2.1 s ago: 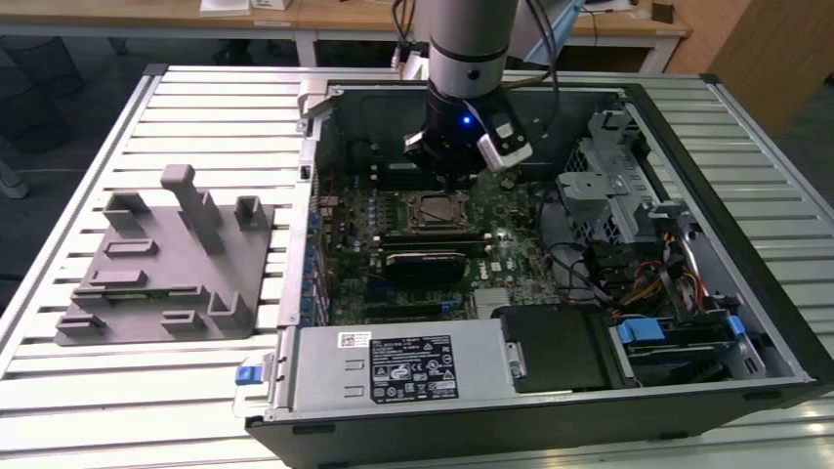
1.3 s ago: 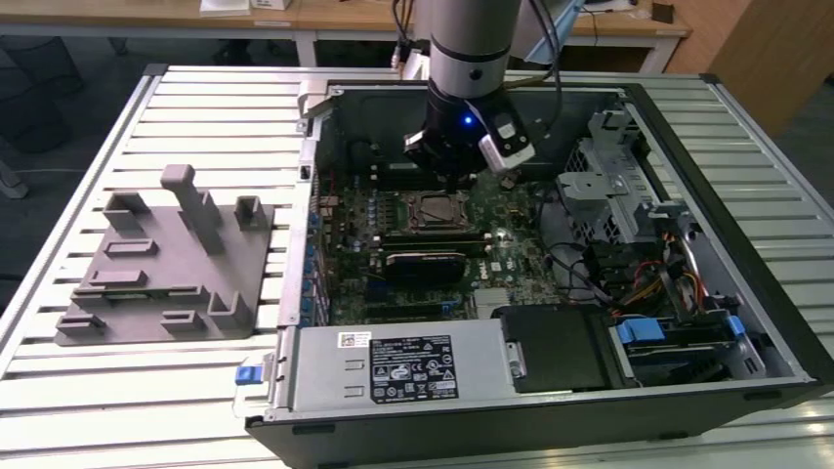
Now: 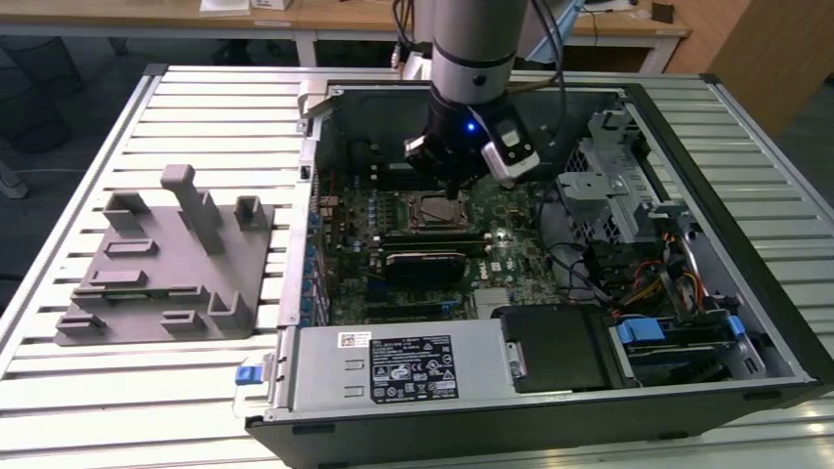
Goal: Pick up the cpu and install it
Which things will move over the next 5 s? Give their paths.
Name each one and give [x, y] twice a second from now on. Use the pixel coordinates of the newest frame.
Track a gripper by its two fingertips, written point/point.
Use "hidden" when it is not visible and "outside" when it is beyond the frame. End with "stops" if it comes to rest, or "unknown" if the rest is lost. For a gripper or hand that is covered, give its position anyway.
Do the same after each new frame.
gripper: [451, 210]/[450, 210] [450, 211]/[450, 211] [448, 210]/[448, 210] [449, 217]/[448, 217] [449, 221]/[448, 221] [447, 224]/[446, 224] [447, 227]/[447, 227] [448, 232]/[447, 232] [442, 235]/[442, 235] [439, 238]/[438, 238] [438, 240]/[437, 240]

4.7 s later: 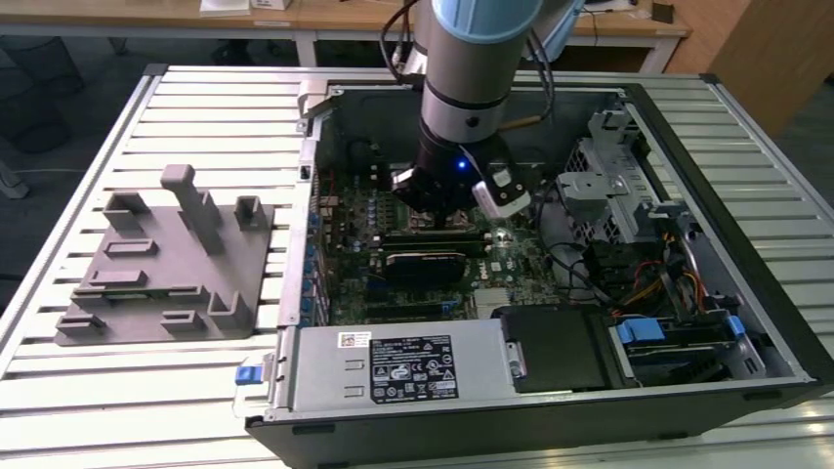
gripper: [438, 240]/[438, 240] [437, 239]/[437, 239] [435, 241]/[434, 241] [432, 243]/[431, 243] [429, 245]/[428, 245] [427, 243]/[426, 243] [425, 245]/[425, 245] [423, 245]/[422, 245] [421, 246]/[420, 246] stops

